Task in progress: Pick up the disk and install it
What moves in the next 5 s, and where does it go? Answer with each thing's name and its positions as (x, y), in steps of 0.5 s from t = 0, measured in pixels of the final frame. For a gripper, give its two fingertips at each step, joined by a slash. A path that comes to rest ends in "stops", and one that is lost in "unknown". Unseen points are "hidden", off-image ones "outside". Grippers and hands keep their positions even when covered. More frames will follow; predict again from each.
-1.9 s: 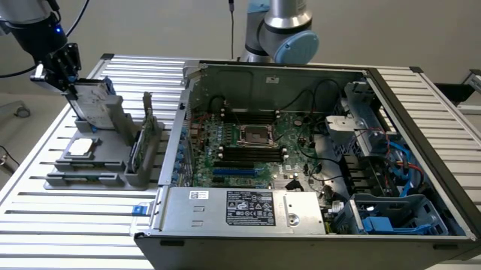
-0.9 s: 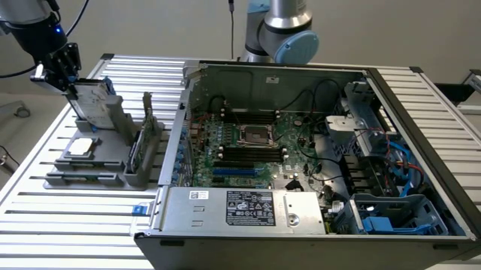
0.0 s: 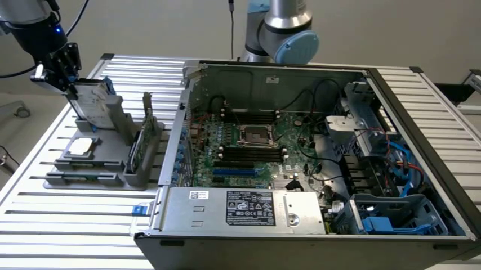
hard disk in blue caddy: (98, 104) (96, 102) (93, 97) (89, 89) (86, 81) (84, 72) (81, 62) (83, 52) (88, 42) (94, 32) (102, 23)
gripper: (80, 93)/(76, 100) (80, 93)/(76, 100) (76, 86)/(72, 93) (72, 78)/(68, 84) (69, 69)/(64, 76) (65, 60)/(60, 66) (61, 50)/(56, 56) (62, 39)/(57, 46) (68, 28)/(63, 35) (74, 17)/(69, 24) (80, 6)/(75, 12)

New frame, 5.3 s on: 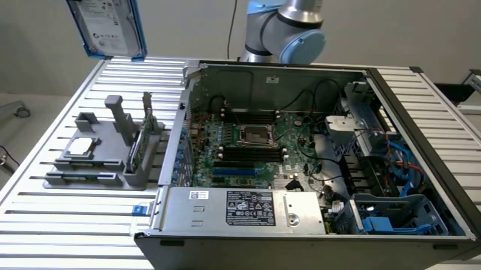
hard disk in blue caddy: (107, 18) (117, 11) (125, 10) (132, 12) (143, 14) (154, 16) (165, 19) (179, 22) (193, 25) (207, 28) (221, 31)
gripper: outside/(79, 5) outside outside outside outside outside/(124, 2) outside/(137, 5) (155, 1)/(151, 9) (169, 4)/(166, 12) (184, 7)/(181, 15) (195, 12)/(193, 20)

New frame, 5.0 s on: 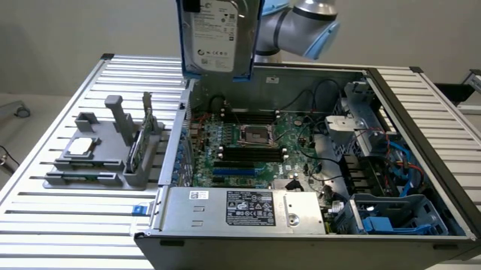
hard disk in blue caddy: (221, 31) (236, 33) (251, 35) (267, 37) (282, 40) (299, 43) (318, 47) (336, 51) (353, 56) (372, 62) (390, 70)
gripper: (195, 12)/(193, 20) (206, 16)/(204, 25) (221, 20)/(220, 29) (238, 22)/(238, 32) (256, 24)/(256, 34) (273, 27)/(274, 37) (289, 32)/(291, 42) (304, 37)/(307, 48) (321, 42)/(325, 54) (336, 48)/(341, 61) (351, 56)/(356, 69)

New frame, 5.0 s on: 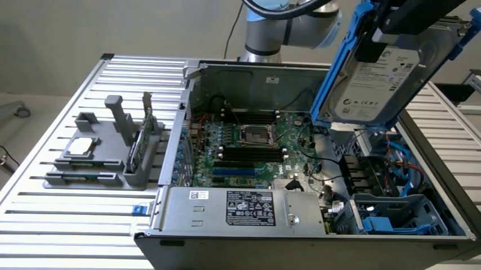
hard disk in blue caddy: (390, 70) (405, 80) (418, 90) (429, 102) (440, 113) (451, 125) (451, 132) (449, 138) (447, 145) (444, 151) (439, 157)
gripper: (351, 56)/(356, 69) (365, 64)/(372, 78) (379, 74)/(387, 89) (394, 85)/(402, 101) (408, 96)/(418, 113) (423, 108)/(433, 126) (426, 117)/(436, 135) (422, 124)/(432, 142) (417, 130)/(427, 149) (413, 137)/(422, 155) (409, 142)/(418, 160)

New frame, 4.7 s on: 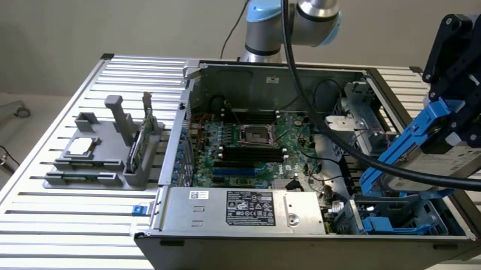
hard disk in blue caddy: (443, 153) (437, 160) (433, 167) (435, 171) (435, 173) (434, 174) (432, 174) (431, 174) (430, 174) (428, 174) (426, 175)
gripper: (411, 139)/(420, 157) (407, 145)/(416, 163) (405, 149)/(414, 167) (408, 153)/(417, 171) (410, 156)/(419, 173) (407, 155)/(417, 172) (405, 156)/(415, 173) (405, 156)/(414, 173) (405, 156)/(414, 173) stops

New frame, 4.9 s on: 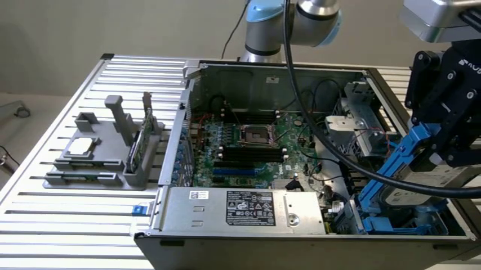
hard disk in blue caddy: (426, 175) (425, 175) (423, 175) (422, 176) (420, 177) (419, 178) (419, 178) (418, 179) (417, 180) (417, 180) (420, 173)
gripper: (402, 156)/(411, 173) (400, 157)/(409, 173) (399, 157)/(409, 174) (398, 159)/(407, 175) (397, 160)/(406, 176) (396, 160)/(405, 177) (395, 161)/(403, 177) (393, 161)/(401, 178) (393, 162)/(401, 178) (392, 161)/(400, 178) (395, 156)/(403, 173)

